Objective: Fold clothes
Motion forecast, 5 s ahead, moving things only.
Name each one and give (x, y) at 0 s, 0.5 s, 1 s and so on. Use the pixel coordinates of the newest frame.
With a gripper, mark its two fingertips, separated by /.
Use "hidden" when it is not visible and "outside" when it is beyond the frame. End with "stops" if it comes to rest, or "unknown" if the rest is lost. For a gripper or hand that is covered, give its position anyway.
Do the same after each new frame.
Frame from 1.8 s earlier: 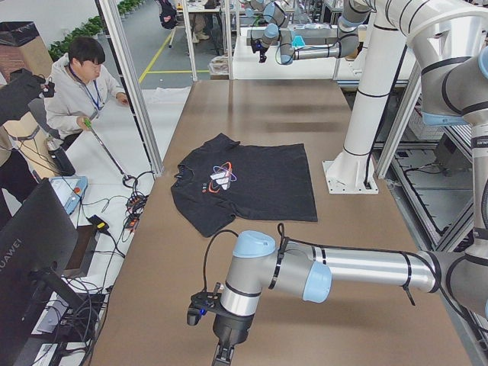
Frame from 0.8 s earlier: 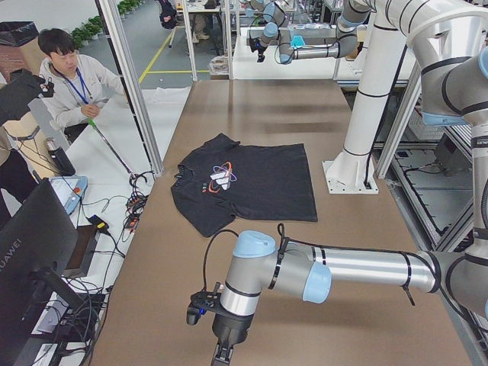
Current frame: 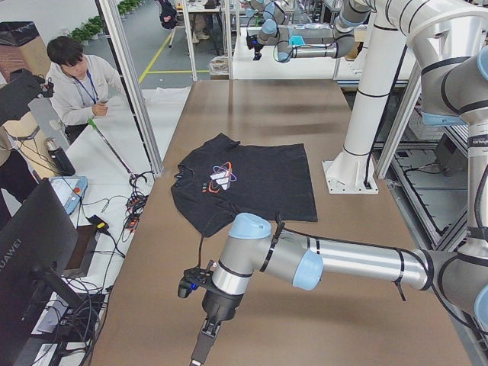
left gripper: (189, 364)/(197, 364) (186, 333)/(192, 332) (183, 301)/(187, 299) (180, 268)/(181, 265) (190, 248)/(190, 245) (195, 241)/(197, 239) (198, 238)/(202, 238) (201, 236)/(204, 236) (204, 233)/(206, 233) (211, 218)/(213, 218) (219, 201)/(221, 201)
right gripper: (254, 61)/(258, 60) (248, 74)/(252, 73) (243, 87)/(245, 86) (237, 101)/(239, 98) (237, 113)/(239, 111) (237, 118)/(240, 115) stops

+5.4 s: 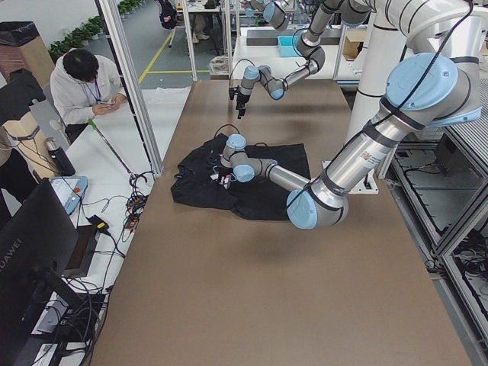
left gripper: (225, 188)/(227, 188) (223, 189)/(227, 189) (223, 189)/(227, 189) (223, 189)/(227, 189) (223, 189)/(227, 189) (223, 189)/(227, 189) (220, 189)/(224, 188) (214, 188)/(217, 187) (208, 188)/(211, 186) (209, 187)/(212, 186) (216, 189)/(219, 187)
right gripper: (239, 120)/(241, 117) (238, 121)/(240, 118) (230, 127)/(233, 125) (223, 132)/(225, 131) (218, 135)/(221, 135) (219, 135)/(222, 134) (219, 137)/(221, 137) (217, 141)/(219, 141) (216, 146)/(218, 146) (221, 149)/(223, 148) (231, 151)/(233, 150)

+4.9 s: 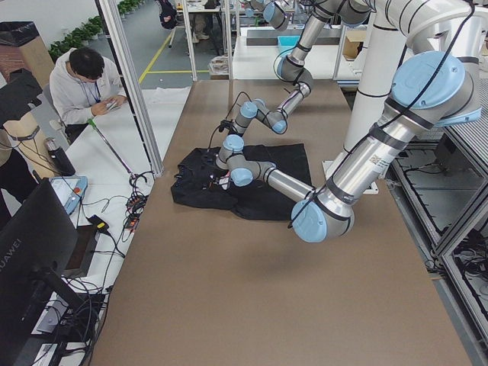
left gripper: (209, 187)/(212, 185) (246, 197)/(248, 195) (281, 208)/(283, 205) (307, 220)/(310, 217) (311, 223)/(315, 219) (312, 223)/(317, 221) (315, 222)/(319, 221) stops
right gripper: (226, 151)/(228, 150) (253, 149)/(255, 147) (279, 147)/(282, 145) (292, 146)/(295, 143) (294, 146)/(297, 143) (294, 146)/(297, 143) (294, 146)/(297, 143) (295, 146)/(298, 143) (298, 145)/(302, 143) stops

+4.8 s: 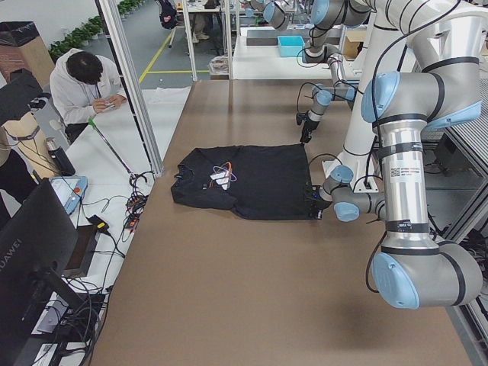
black t-shirt: (246, 181) (246, 181) (245, 181) (243, 178) (240, 176) (242, 173) (245, 173) (249, 173) (253, 173) (250, 172) (245, 170)
left gripper: (317, 220)/(319, 220) (317, 218)/(319, 218) (316, 215)/(318, 215) (302, 191)/(304, 191) (291, 171)/(293, 171) (295, 170)/(298, 170) (291, 168)/(293, 168) (283, 167)/(285, 167) (275, 166)/(277, 166) (252, 163)/(254, 163) (227, 160)/(229, 160)
right gripper: (301, 144)/(303, 144) (301, 144)/(303, 144) (301, 143)/(303, 143) (293, 133)/(296, 133) (289, 125)/(291, 125) (296, 123)/(298, 123) (295, 122)/(297, 122) (292, 120)/(294, 120) (289, 118)/(291, 118) (279, 115)/(281, 115) (267, 112)/(270, 112)

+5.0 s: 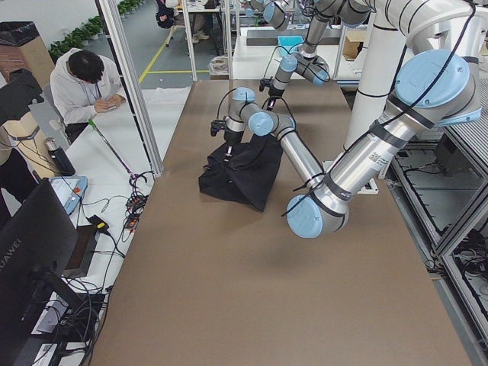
black t-shirt: (245, 170) (243, 172) (241, 174) (239, 174) (237, 175) stops
left gripper: (226, 160)/(228, 160) (216, 176)/(218, 176) (207, 193)/(209, 193) (203, 195)/(206, 195) (200, 195)/(203, 196) (197, 195)/(201, 196) (217, 205)/(220, 204) (237, 215)/(240, 212) (251, 220)/(253, 217) (250, 216)/(252, 215) (249, 213)/(251, 213)
right gripper: (267, 112)/(269, 112) (256, 121)/(258, 121) (244, 129)/(247, 129) (241, 130)/(244, 130) (240, 130)/(243, 129) (239, 130)/(242, 128) (240, 131)/(243, 129) stops

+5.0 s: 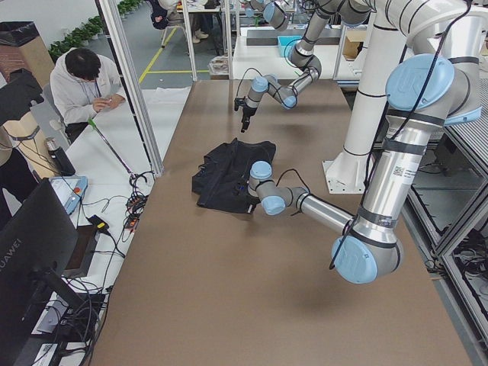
black t-shirt: (233, 175) (226, 174) (219, 173) (214, 170) (215, 172) (215, 173) (215, 175) (215, 175) (218, 175) (223, 175) (227, 175)
left gripper: (249, 213)/(251, 213) (219, 204)/(221, 204) (191, 196)/(193, 196) (180, 186)/(182, 186) (178, 187)/(181, 187) stops
right gripper: (242, 133)/(245, 131) (242, 133)/(245, 131) (242, 133)/(245, 131) (241, 134)/(244, 132) (239, 139)/(242, 137) (237, 145)/(240, 143) (236, 148)/(238, 147) (238, 146)/(241, 146) (246, 147)/(248, 147) (257, 151)/(259, 151) (268, 154)/(270, 154)

